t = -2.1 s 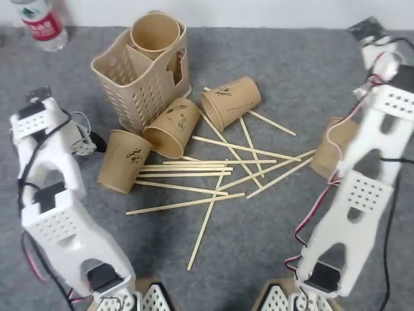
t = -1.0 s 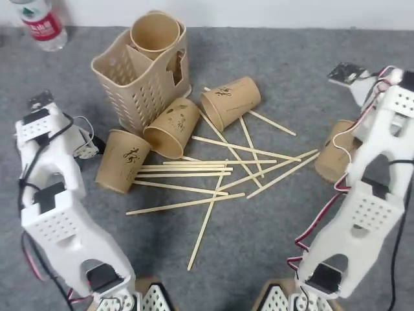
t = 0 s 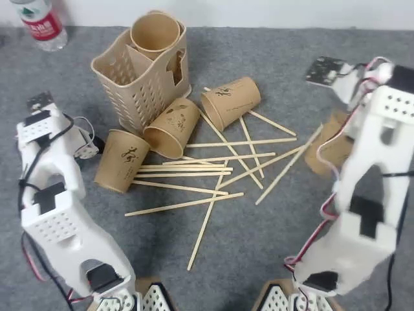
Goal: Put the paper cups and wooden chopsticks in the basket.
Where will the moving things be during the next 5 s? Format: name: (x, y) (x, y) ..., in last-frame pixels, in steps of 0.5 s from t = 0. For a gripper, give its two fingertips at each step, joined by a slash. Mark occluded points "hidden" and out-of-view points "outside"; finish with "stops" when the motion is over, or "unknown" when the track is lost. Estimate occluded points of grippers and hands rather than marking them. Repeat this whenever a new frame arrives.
brown paper cup: (331, 144) (303, 141) (301, 140) (300, 140) (301, 141) (307, 149) (318, 161) (329, 173) (333, 178) stops
right gripper: (346, 130)/(361, 146) (314, 136)/(327, 153) (303, 126)/(319, 131) (291, 117)/(310, 109) (292, 115)/(312, 109) (296, 133)/(317, 128) (308, 149)/(329, 144) (320, 165)/(342, 159) (318, 174)/(341, 167) stops

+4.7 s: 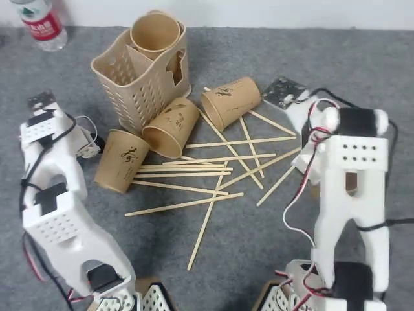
brown paper cup: (335, 180) (333, 181) (330, 181) (270, 96) (210, 10) (173, 21) (162, 19) (155, 22) (151, 23) (148, 23) (147, 25)
right gripper: (318, 172)/(340, 163) (320, 175)/(336, 168) (322, 178)/(332, 174) (259, 105)/(268, 100) (195, 31)/(204, 27) (169, 39)/(176, 34) (158, 40)/(163, 34) (154, 34)/(160, 26) (145, 29)/(157, 15) (142, 18)/(157, 3) (152, 18)/(167, 5)

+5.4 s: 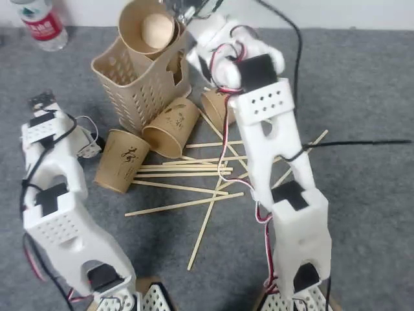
brown paper cup: (147, 27) (147, 27) (148, 26) (149, 26) (154, 33) stops
brown paper cup: (231, 102) (231, 102) (231, 102) (231, 102) (231, 102) (231, 102) (231, 102) (231, 102) (231, 103) (237, 107) (248, 115)
left gripper: (80, 161)/(104, 150) (92, 123)/(115, 116) (104, 86)/(126, 81) (116, 49)/(137, 47) (116, 21)/(139, 18) (126, 38)/(146, 36) (49, 67)/(71, 60) (19, 117)/(41, 106) (48, 170)/(71, 158) (58, 176)/(82, 164) (62, 175)/(86, 163)
right gripper: (180, 36)/(197, 23) (234, 43)/(253, 35) (289, 51)/(309, 46) (343, 58)/(365, 58) (333, 55)/(356, 53) (330, 55)/(353, 53) (298, 83)/(320, 77) (255, 106)/(275, 95) (215, 117)/(232, 103) (216, 119)/(230, 107) (230, 118)/(242, 108)

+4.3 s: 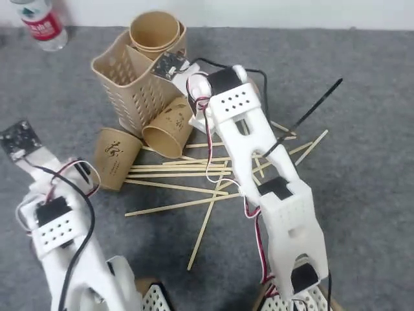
brown paper cup: (232, 104) (243, 112) (255, 120) (261, 132) (283, 128) (296, 132) (302, 124) (245, 67) (180, 19) (152, 29) (156, 27)
wooden chopstick: (241, 143) (245, 147) (248, 151) stops
wooden chopstick: (264, 167) (266, 168) (268, 169) (269, 170) (271, 172) (274, 183) (274, 187) stops
wooden chopstick: (247, 133) (250, 137) (254, 140) (257, 142) stops
left gripper: (57, 176)/(80, 165) (60, 175)/(84, 163) (64, 174)/(88, 162) (65, 174)/(89, 162) (66, 175)/(90, 163) (65, 174)/(90, 162) (66, 175)/(90, 163) (67, 171)/(91, 159) (69, 166)/(91, 155) (71, 163)/(93, 152) (71, 163)/(93, 152)
right gripper: (210, 120)/(225, 106) (224, 118)/(237, 107) (238, 117)/(250, 109) (258, 118)/(267, 112) (290, 117)/(298, 113) (306, 124)/(314, 122) (311, 116)/(319, 114) (258, 58)/(266, 55) (195, 9)/(203, 5) (165, 17)/(173, 12) (166, 22)/(175, 17)

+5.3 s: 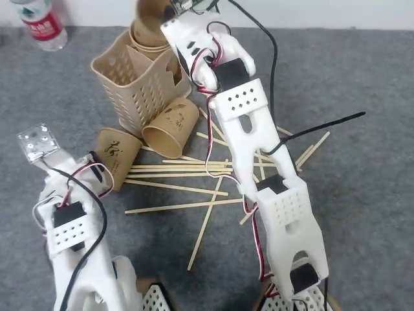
brown paper cup: (157, 19) (159, 22) (157, 24) (156, 27) (154, 29) stops
left gripper: (71, 163)/(93, 152) (71, 163)/(93, 152) (77, 130)/(101, 121) (83, 98)/(109, 90) (89, 65)/(116, 58) (118, 10)/(143, 6) (126, 31)/(149, 29) (97, 10)/(122, 6) (109, 60)/(131, 62) (121, 110)/(140, 117) (142, 128)/(154, 138)
right gripper: (166, 16)/(175, 10) (176, 36)/(193, 23) (210, 44)/(229, 34) (245, 53)/(265, 46) (279, 62)/(301, 57) (281, 139)/(303, 133) (281, 168)/(301, 162) (279, 176)/(300, 170) (278, 182)/(299, 175) (277, 187)/(298, 181) (277, 189)/(298, 183)

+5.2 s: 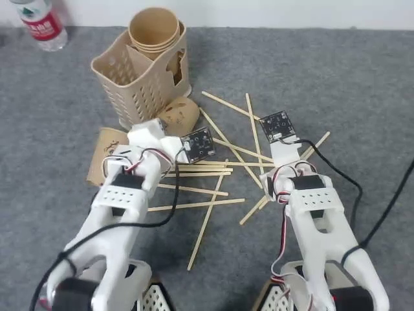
brown paper cup: (173, 125) (179, 123) (176, 66) (173, 10) (143, 3) (154, 10) (159, 17) (156, 23) (154, 27) stops
left gripper: (152, 126)/(162, 137) (162, 118)/(169, 124) (153, 64)/(161, 70) (144, 10)/(153, 16) (125, 1)/(135, 4) (137, 5)/(145, 9) (136, 11)/(148, 13) (126, 17)/(143, 16) (121, 20)/(141, 17) (91, 6)/(113, 3) (26, 19)/(50, 12)

